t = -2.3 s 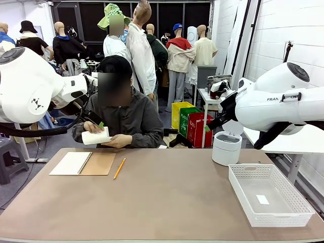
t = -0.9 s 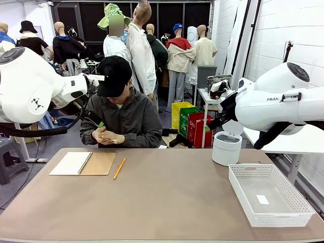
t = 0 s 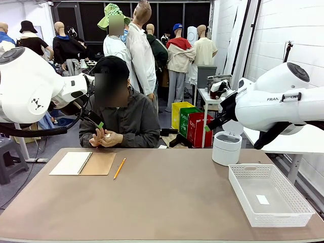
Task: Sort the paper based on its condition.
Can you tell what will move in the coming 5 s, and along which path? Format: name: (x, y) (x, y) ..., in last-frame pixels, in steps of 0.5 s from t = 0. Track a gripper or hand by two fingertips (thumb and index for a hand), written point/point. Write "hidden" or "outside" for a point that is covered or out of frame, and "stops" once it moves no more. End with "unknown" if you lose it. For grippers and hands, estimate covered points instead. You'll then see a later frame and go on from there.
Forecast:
white sheet of paper: (105, 137) (106, 136) (109, 136) (125, 142) (144, 170) (142, 179) (140, 185) stops
orange pencil: (119, 169) (119, 169) (119, 169) (119, 169) (120, 169) (121, 169) (122, 168) (110, 152) (95, 139) (59, 127) (53, 152)
hand on the left: (98, 130)/(102, 129) (103, 129)/(108, 134) (103, 128)/(111, 139) (104, 129)/(114, 142) (101, 132)/(109, 141) (95, 134)/(100, 141) (91, 135)/(94, 141) (95, 138)/(94, 144) (96, 136)/(97, 141) (71, 133)/(73, 138) (65, 159)/(69, 162)
hand on the right: (105, 131)/(100, 140) (104, 127)/(99, 132) (105, 129)/(101, 134) (119, 134)/(119, 140) (137, 163)/(139, 171) (128, 163)/(132, 168) (122, 163)/(127, 166) (113, 143)/(114, 150) (103, 131)/(102, 141) (93, 144)/(91, 151) (84, 154)/(77, 162)
robot's right gripper: (220, 122)/(206, 129) (220, 122)/(206, 129) (220, 122)/(206, 129) (220, 122)/(206, 129) (220, 122)/(206, 129) (220, 122)/(206, 129) (220, 122)/(206, 129) (220, 122)/(206, 129) (212, 123)/(198, 132) (190, 133)/(178, 144) (182, 138)/(170, 149)

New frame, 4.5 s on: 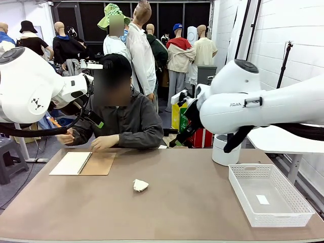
orange pencil: (59, 127) (53, 152) (64, 156) (63, 156) (63, 155) (64, 150) (65, 156) stops
hand on the left: (71, 133)/(73, 138) (65, 159)/(69, 162) (71, 164)/(75, 167) (72, 164)/(73, 166) (71, 164)/(74, 166) (71, 158)/(75, 161) (72, 164)/(76, 166) stops
hand on the right: (93, 144)/(91, 151) (84, 154)/(77, 162) (83, 154)/(77, 162) (86, 152)/(76, 168) (84, 157)/(75, 169) stops
robot's right gripper: (190, 133)/(178, 144) (182, 138)/(170, 149) (181, 138)/(170, 150) (169, 147)/(158, 160) (156, 160)/(146, 175) (151, 164)/(142, 178) (151, 164)/(142, 179) (146, 170)/(138, 184) (145, 175)/(137, 189) (144, 178)/(136, 191) (144, 181)/(136, 193)

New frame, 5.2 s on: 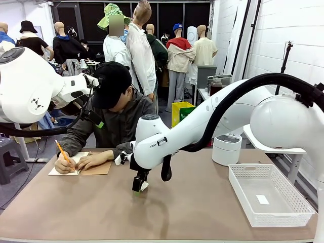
white sheet of paper: (140, 185) (140, 185) (140, 184) (148, 175) (169, 154) (181, 142) (184, 140) (196, 134) (208, 129) (216, 125) (220, 127)
orange pencil: (65, 156) (63, 156) (63, 156) (63, 156) (62, 156) (60, 156) stops
hand on the left: (71, 165)/(75, 167) (70, 166)/(73, 167) (70, 166)/(73, 167) (69, 165)/(72, 168) (69, 165)/(72, 168) (64, 165)/(67, 167) (60, 165)/(63, 166) (66, 166)/(68, 164) stops
robot's right gripper: (144, 181)/(136, 194) (143, 184)/(136, 195) (141, 187)/(137, 192) (141, 186)/(141, 187) (166, 156)/(165, 157) (183, 146)/(182, 147) (182, 146)/(182, 147) (196, 138)/(195, 139) (212, 130)/(212, 131) (217, 129)/(216, 130) (222, 131)/(222, 132)

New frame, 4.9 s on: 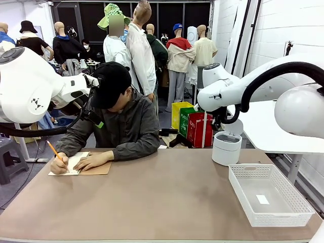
hand on the left: (66, 167)/(68, 165) (65, 166)/(68, 165) (64, 166)/(67, 164) (63, 166)/(66, 164) (62, 166)/(65, 164) (62, 166)/(65, 165) (62, 166)/(65, 165) (62, 166)/(64, 165) stops
robot's right gripper: (221, 130)/(220, 131) (227, 133)/(226, 133) (229, 133)/(229, 133) (231, 131)/(227, 136) (232, 127)/(224, 137) (231, 127)/(223, 137) (231, 127)/(223, 137) (231, 127)/(223, 137) (230, 126)/(222, 137) (218, 124)/(208, 134) (209, 130)/(201, 139)

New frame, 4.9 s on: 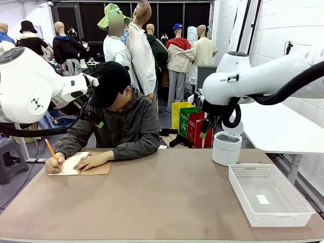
robot's right gripper: (211, 129)/(202, 138) (209, 133)/(202, 142) (207, 132)/(199, 142) (197, 130)/(187, 137) (193, 123)/(183, 130) stops

